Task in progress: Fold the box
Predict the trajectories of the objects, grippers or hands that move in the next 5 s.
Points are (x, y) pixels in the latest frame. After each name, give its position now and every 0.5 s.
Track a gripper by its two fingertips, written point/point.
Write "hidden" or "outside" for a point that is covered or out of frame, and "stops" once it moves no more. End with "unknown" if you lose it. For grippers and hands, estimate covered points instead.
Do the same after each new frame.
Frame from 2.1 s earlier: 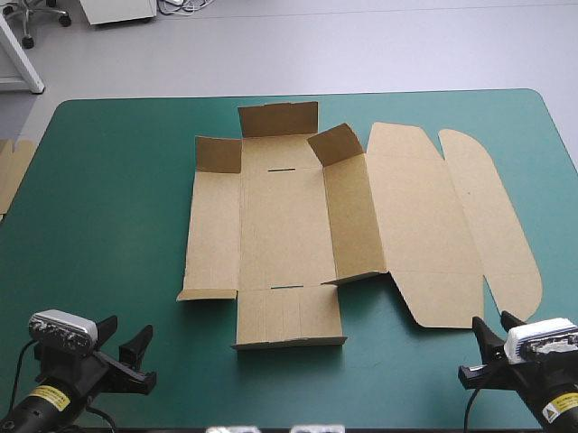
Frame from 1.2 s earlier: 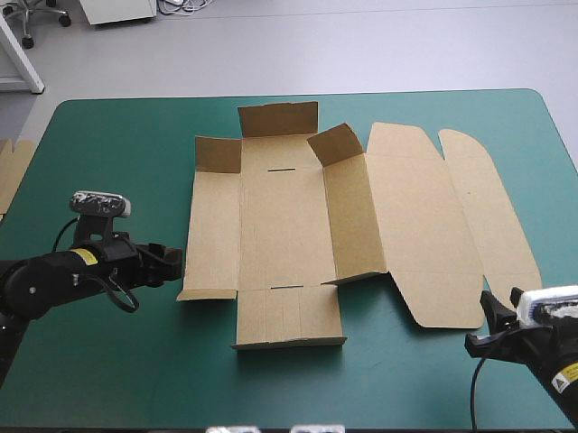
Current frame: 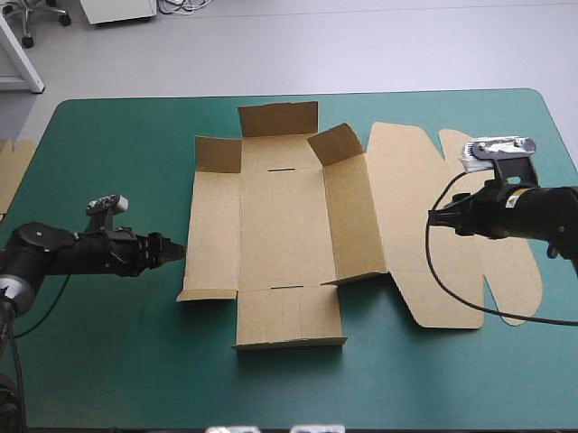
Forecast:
brown cardboard box: (354, 226) (354, 226) (355, 225) (356, 225) (356, 225) (357, 225) (356, 226) (344, 238) (331, 251) (316, 264) (282, 274)
left gripper: (184, 248)/(177, 257) (197, 254)/(188, 264) (216, 253)/(206, 264) (228, 247)/(219, 258) (226, 238)/(219, 248) (224, 240)/(220, 245) (222, 242)/(220, 245) (214, 224)/(212, 226) (207, 205)/(204, 208) (199, 187)/(197, 190) (199, 171)/(197, 169)
right gripper: (455, 226)/(455, 196) (470, 226)/(470, 193) (468, 226)/(468, 193) (467, 227)/(467, 194) (467, 229)/(467, 196) (467, 229)/(467, 196) (467, 229)/(467, 196) (467, 229)/(467, 196) stops

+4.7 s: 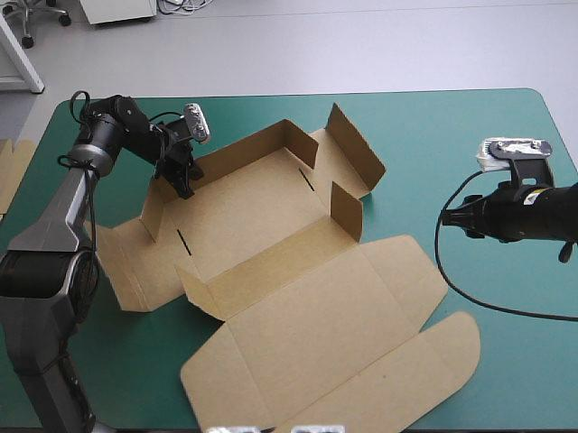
brown cardboard box: (291, 278) (276, 272) (281, 271) (293, 281) (282, 276) (292, 291) (291, 291) (289, 291) (287, 291) (285, 292) (283, 293)
left gripper: (197, 181)/(194, 182) (201, 163)/(199, 160) (215, 154)/(214, 151) (241, 164)/(241, 167) (257, 152)/(257, 156) (259, 172)/(259, 176) stops
right gripper: (465, 232)/(465, 198) (462, 231)/(463, 197) (471, 216)/(471, 183) (468, 206)/(470, 173) (465, 200)/(467, 167) (456, 162)/(459, 132) (424, 130)/(426, 118) (414, 141)/(414, 132) (404, 154)/(404, 147) (393, 169)/(393, 164) (372, 200)/(372, 196)

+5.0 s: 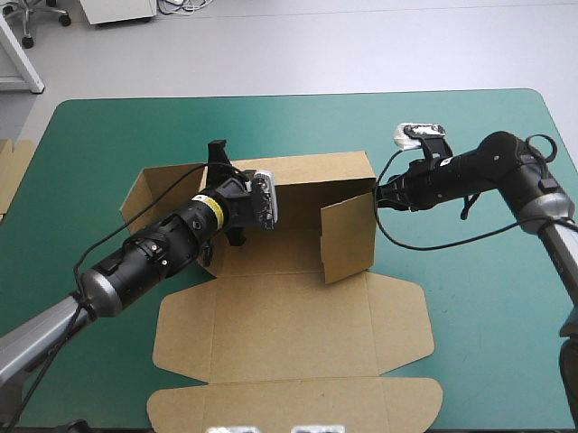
right gripper: (372, 199)/(372, 195) (361, 212)/(361, 208) (367, 224)/(367, 216) (400, 189)/(400, 181) (429, 157)/(429, 149) (411, 159)/(411, 154) (399, 186)/(399, 181) (391, 205)/(391, 199) (382, 211)/(381, 206) (372, 216)/(371, 211) (364, 220)/(363, 215)

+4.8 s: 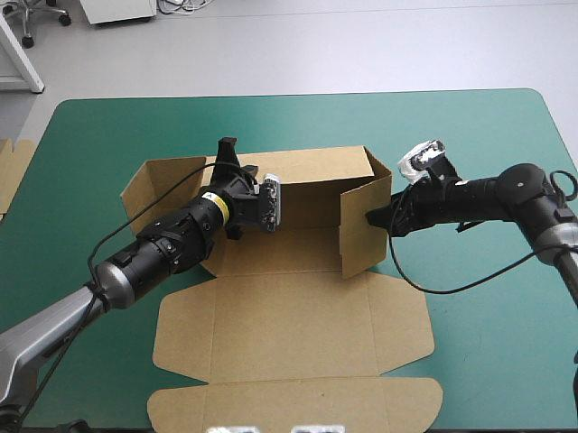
brown cardboard box: (284, 290) (287, 289) (289, 287) (294, 283) (300, 279) (302, 278) (304, 278) (303, 278) (300, 277) (303, 278) (307, 279)
left gripper: (257, 167)/(257, 170) (259, 166)/(259, 170) (261, 165)/(261, 168) (264, 163)/(264, 166) (267, 161)/(267, 165) (268, 161)/(268, 165) (270, 161)/(270, 165) (275, 154)/(278, 170) (283, 144)/(290, 175) (302, 154)/(308, 190) (322, 167)/(329, 205)
right gripper: (367, 219)/(366, 214) (361, 221)/(360, 216) (356, 221)/(356, 217) (356, 210)/(355, 205) (359, 199)/(359, 194) (361, 200)/(363, 191) (363, 200)/(367, 188) (362, 199)/(368, 187) (362, 196)/(368, 187) stops

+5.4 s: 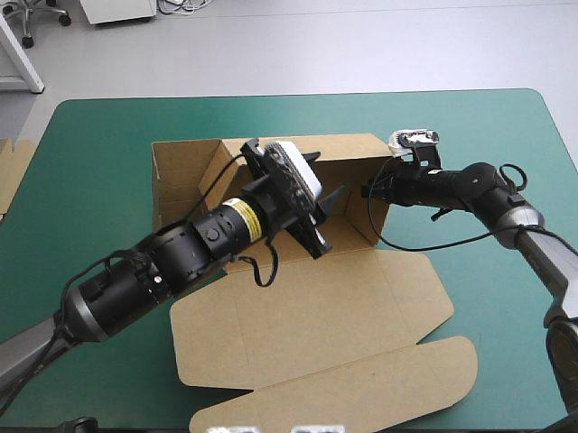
brown cardboard box: (303, 278) (303, 276) (303, 273) (313, 277) (332, 287) (351, 296) (353, 296) (351, 292) (348, 286) stops
left gripper: (320, 153)/(344, 188) (216, 140)/(231, 163) (112, 126)/(118, 139) (68, 131)/(69, 139) (76, 152)/(78, 160) (84, 173)/(86, 181) (87, 177)/(89, 184) (88, 177)/(91, 184) stops
right gripper: (361, 192)/(368, 186) (362, 192)/(370, 186) (363, 191)/(371, 186) (371, 191)/(379, 186) (385, 191)/(392, 186) (398, 191)/(406, 186) (393, 172)/(404, 168) (393, 172)/(405, 166) (406, 205)/(415, 191) (394, 211)/(404, 195) (385, 190)/(398, 182)

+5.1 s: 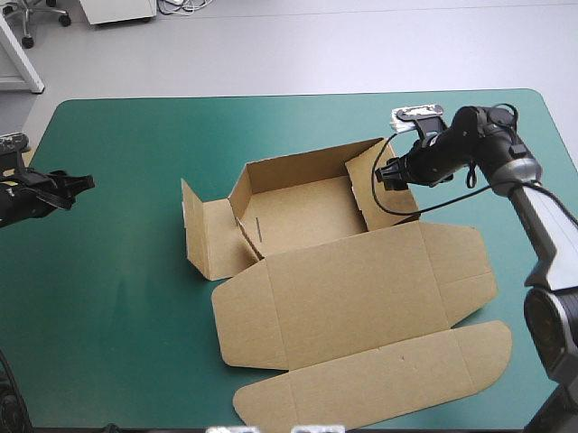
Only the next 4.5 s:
brown cardboard box: (346, 283) (347, 283) (348, 283) (349, 283) (348, 229) (332, 213) (322, 206) (337, 210) (343, 208) (348, 208)
left gripper: (92, 177)/(95, 185) (92, 177)/(95, 185) (93, 177)/(95, 186) (93, 178)/(96, 186) (99, 180)/(101, 187) (146, 172)/(147, 178) (192, 161)/(193, 165) (217, 144)/(218, 150) (232, 135)/(233, 142) (246, 125)/(247, 131)
right gripper: (383, 183)/(397, 179) (383, 184)/(395, 181) (383, 185)/(393, 183) (383, 187)/(391, 185) (398, 132)/(405, 130) (395, 116)/(401, 114) (391, 109)/(398, 108) (395, 115)/(401, 114) stops

